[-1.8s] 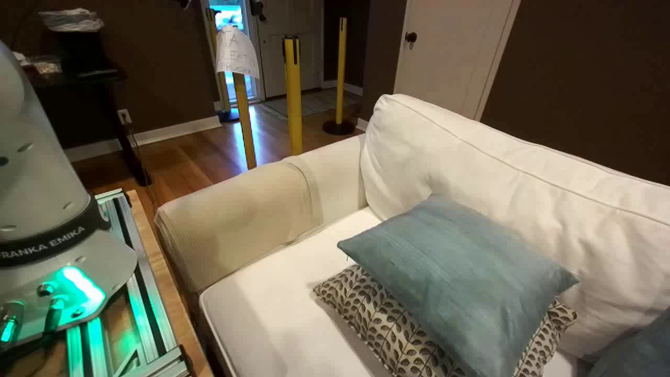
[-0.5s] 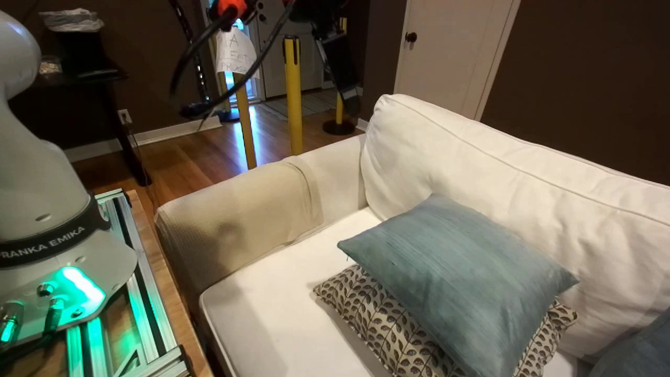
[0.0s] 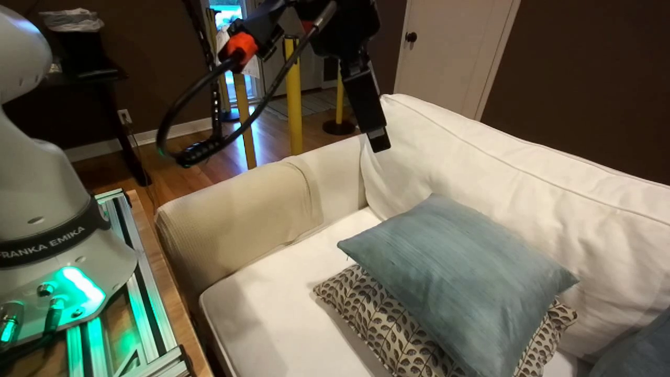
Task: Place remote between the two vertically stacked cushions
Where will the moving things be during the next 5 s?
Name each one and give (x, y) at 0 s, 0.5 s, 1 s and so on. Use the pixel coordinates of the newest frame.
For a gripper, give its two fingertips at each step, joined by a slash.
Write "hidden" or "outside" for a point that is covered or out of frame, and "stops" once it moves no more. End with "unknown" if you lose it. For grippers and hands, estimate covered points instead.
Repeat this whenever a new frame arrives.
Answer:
gripper: (383, 148)/(373, 115) (377, 187)/(377, 146) (351, 307)/(379, 253) (357, 342)/(397, 293) (344, 360)/(389, 314) outside outside outside outside outside outside

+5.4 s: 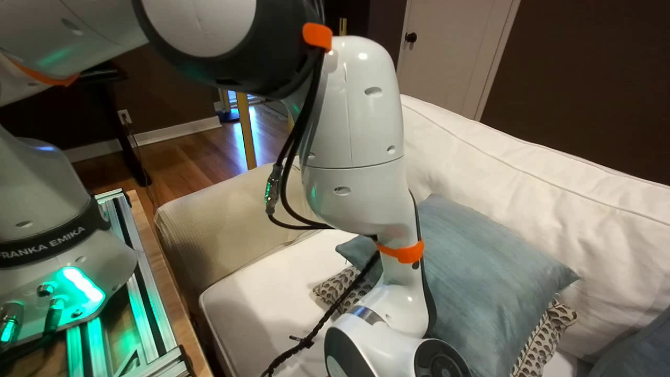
silver remote control: hidden hidden hidden hidden (362, 362) (378, 345) hidden hidden hidden (422, 363) (422, 369)
gripper: outside outside outside outside outside outside (381, 368)/(409, 375) (378, 367)/outside (403, 364)/(430, 373) (408, 356)/(434, 365) (404, 339)/(449, 353)

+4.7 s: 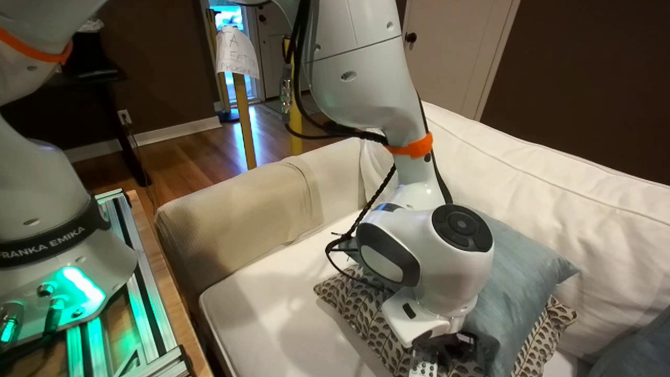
gripper: (407, 349)/(440, 360) (396, 342)/(442, 356) (380, 352)/(429, 366) (391, 374)/(445, 373) (378, 364)/(430, 356) (358, 376)/(406, 369) outside outside outside outside (402, 370)/(402, 370)

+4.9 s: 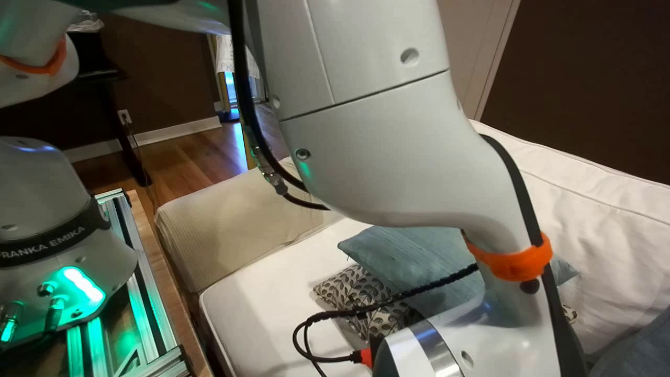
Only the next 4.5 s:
gripper: outside (399, 355)/(399, 355) (397, 350)/(397, 350) (381, 351)/(408, 352) (369, 366)/(418, 356) outside/(420, 353) (383, 376)/(413, 328) (395, 372)/(405, 313) (405, 353)/(404, 294) (409, 340)/(402, 281)

